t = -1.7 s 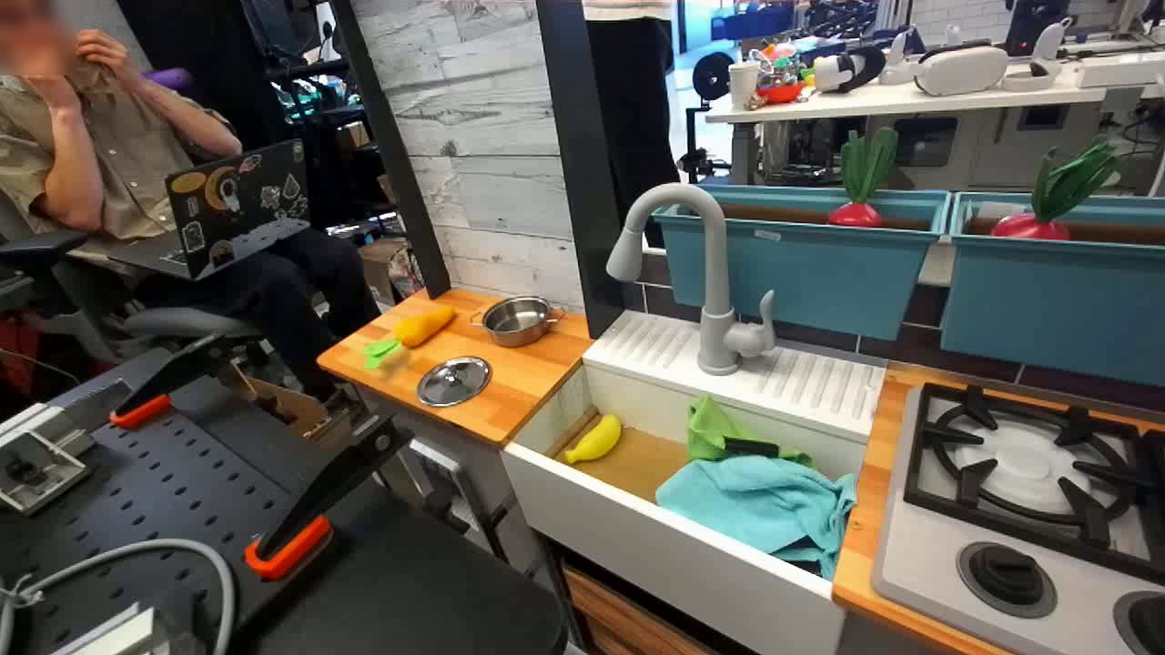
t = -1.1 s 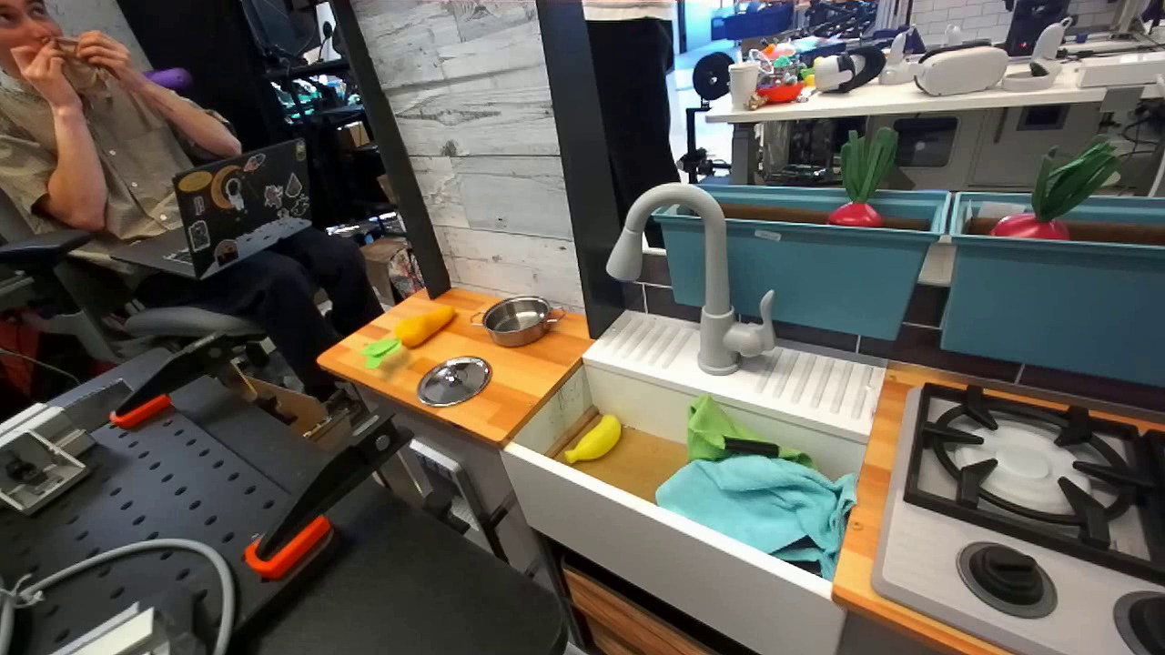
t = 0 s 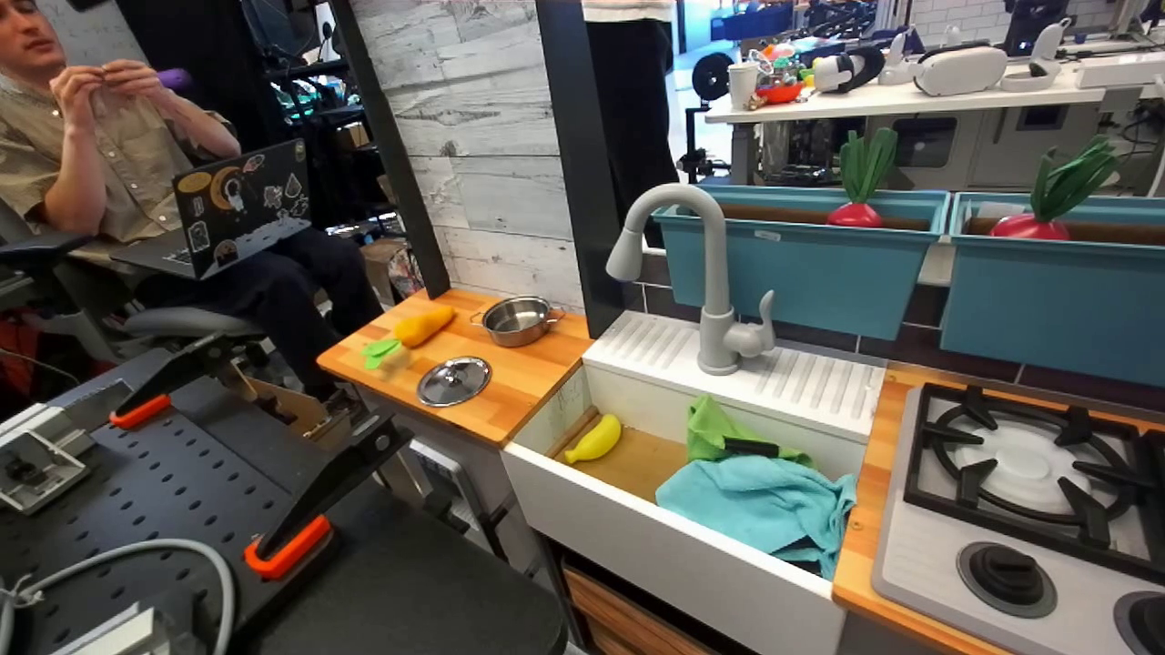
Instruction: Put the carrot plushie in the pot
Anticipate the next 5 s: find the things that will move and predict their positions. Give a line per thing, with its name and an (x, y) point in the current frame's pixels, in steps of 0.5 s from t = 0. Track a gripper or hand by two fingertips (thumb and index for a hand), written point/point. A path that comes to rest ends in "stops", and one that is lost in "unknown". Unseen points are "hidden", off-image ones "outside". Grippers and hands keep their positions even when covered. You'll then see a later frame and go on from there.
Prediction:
human hand on the right: (111, 84)/(102, 69) (112, 73)/(101, 59) (113, 62)/(100, 48) (113, 56)/(98, 42) (113, 55)/(96, 40) outside outside outside outside outside outside
gripper: outside (230, 220)/(186, 208) (241, 359)/(207, 331) (245, 343)/(211, 316) (245, 343)/(211, 316) (245, 343)/(211, 316) (245, 343)/(211, 316) (245, 343)/(211, 316) (251, 340)/(217, 313) (318, 298)/(288, 271) (387, 293)/(360, 266)

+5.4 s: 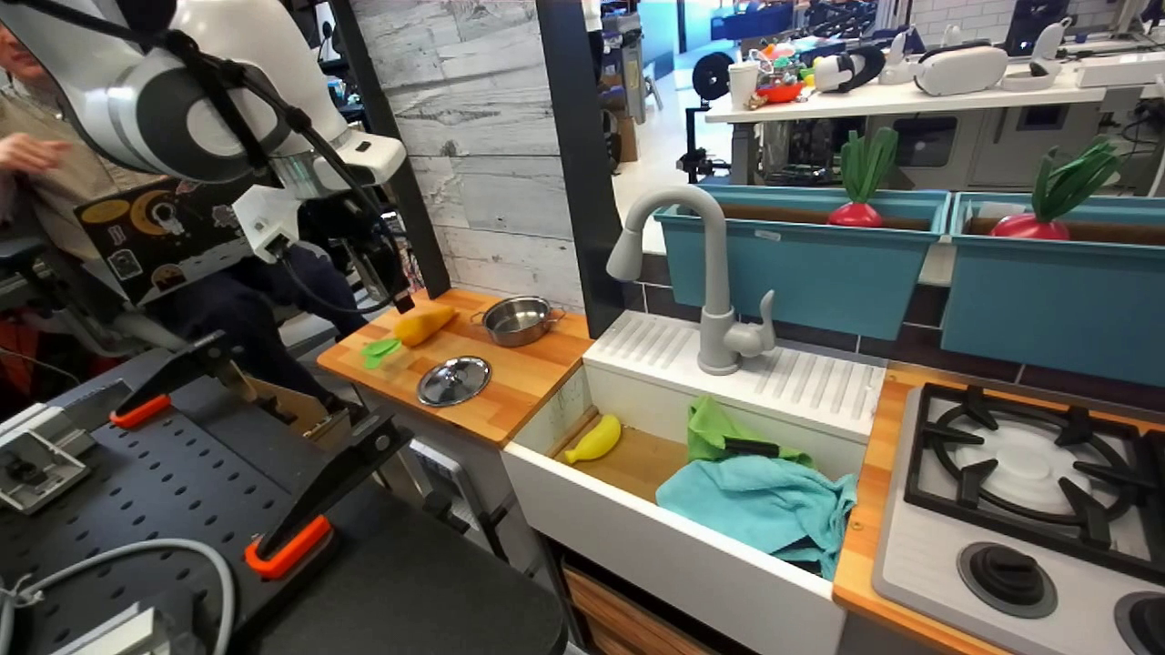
orange carrot plushie with green leaves: (413, 333) (413, 333) (411, 332) (411, 313) (413, 283) (460, 270) (501, 284) (516, 299) (508, 306) stops
human hand on the left: (58, 144)/(73, 149) (119, 180)/(127, 195) (148, 191)/(160, 210) (166, 194)/(179, 212) (182, 196)/(193, 211) (191, 186)/(203, 203) (171, 198)/(180, 218) (178, 202)/(187, 220) (153, 211)/(164, 227) (158, 209)/(168, 226) (177, 209)/(184, 227)
human hand on the right: outside outside outside outside (177, 187)/(191, 200) (182, 177)/(193, 192) (169, 193)/(184, 207) (186, 189)/(197, 204) (191, 189)/(202, 204) (210, 182)/(222, 195) (213, 184)/(224, 195)
gripper: (406, 305)/(382, 279) (417, 326)/(394, 301) (427, 339)/(412, 323) (408, 332)/(404, 328) (410, 291)/(407, 288) (467, 273)/(465, 270) (506, 292)/(503, 288) (522, 305)/(519, 301) (514, 314)/(510, 307) (511, 311)/(497, 285) (459, 271)/(436, 236)

